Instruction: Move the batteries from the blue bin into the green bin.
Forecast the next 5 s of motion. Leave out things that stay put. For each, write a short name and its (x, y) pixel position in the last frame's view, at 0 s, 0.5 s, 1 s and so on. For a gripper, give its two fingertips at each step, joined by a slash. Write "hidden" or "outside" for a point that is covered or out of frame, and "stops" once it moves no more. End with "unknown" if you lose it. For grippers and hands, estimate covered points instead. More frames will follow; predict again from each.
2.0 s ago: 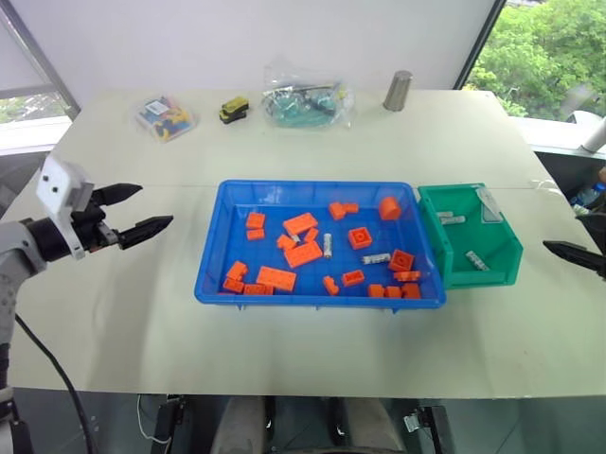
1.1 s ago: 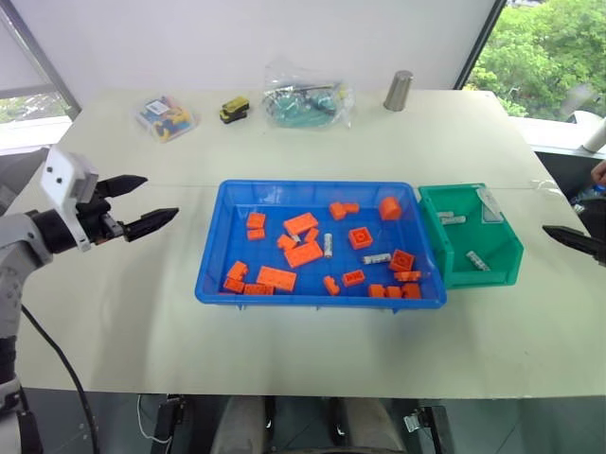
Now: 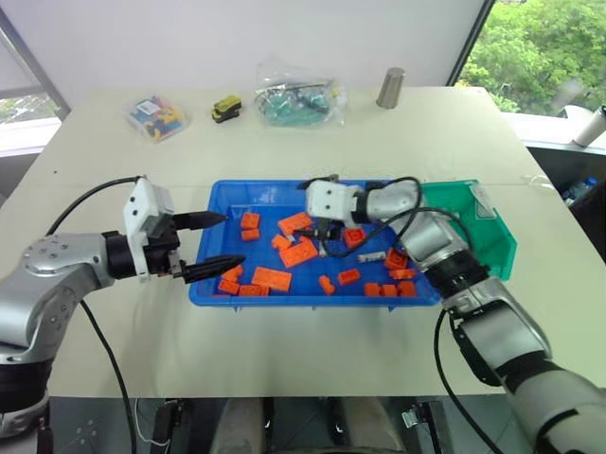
white battery: (291, 237) (288, 236) (286, 233) (284, 237) (283, 236) (285, 234) (287, 233) (288, 233) (288, 233) (305, 216) (392, 197)
flat orange brick: (295, 223) (294, 221) (291, 217) (285, 217) (251, 242) (237, 253) stops
left gripper: (227, 219)/(245, 257) (225, 215)/(245, 253) (224, 210)/(246, 248) (223, 205)/(246, 244) (226, 206)/(248, 245) (229, 205)/(250, 244) (229, 203)/(251, 242) (228, 202)/(250, 242) (228, 201)/(249, 241) (235, 205)/(254, 245) (257, 207)/(272, 251)
right gripper: (296, 187)/(293, 231) (289, 189)/(287, 231) (288, 208)/(296, 232) (282, 210)/(299, 236) (282, 217)/(275, 236) (282, 219)/(268, 237) (280, 215)/(265, 237) (285, 212)/(271, 233) (291, 224)/(285, 236) (303, 212)/(301, 220) (389, 194)/(386, 201)

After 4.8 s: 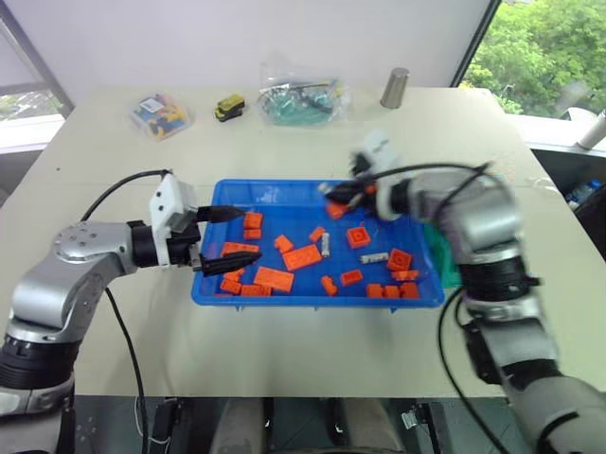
white battery: (329, 191) (486, 206) hidden hidden hidden hidden (457, 245) (464, 248) (470, 251) stops
white battery: (325, 245) (323, 245) (325, 245) (326, 245) (326, 245) (348, 230) (370, 215) (429, 208) hidden hidden hidden
white battery: (374, 257) (372, 257) (374, 258) (375, 258) (377, 258) (377, 258) (377, 258) (376, 258) (375, 255) (376, 245) (377, 236)
left gripper: (245, 213)/(262, 254) (275, 199)/(287, 245) (274, 207)/(285, 254) (274, 215)/(284, 265) (269, 218)/(280, 266) (268, 213)/(281, 262) (268, 208)/(281, 257) (273, 210)/(284, 259) (276, 210)/(286, 259) (273, 210)/(284, 259) (270, 209)/(283, 258)
right gripper: (328, 188)/(324, 195) (481, 203)/(478, 209) (404, 205)/(397, 230) (340, 209)/(331, 248) (329, 225)/(327, 261) (352, 213)/(345, 245) (374, 201)/(364, 229) (435, 175)/(415, 206) (426, 176)/(410, 215) (404, 197)/(393, 224) (381, 219)/(375, 234)

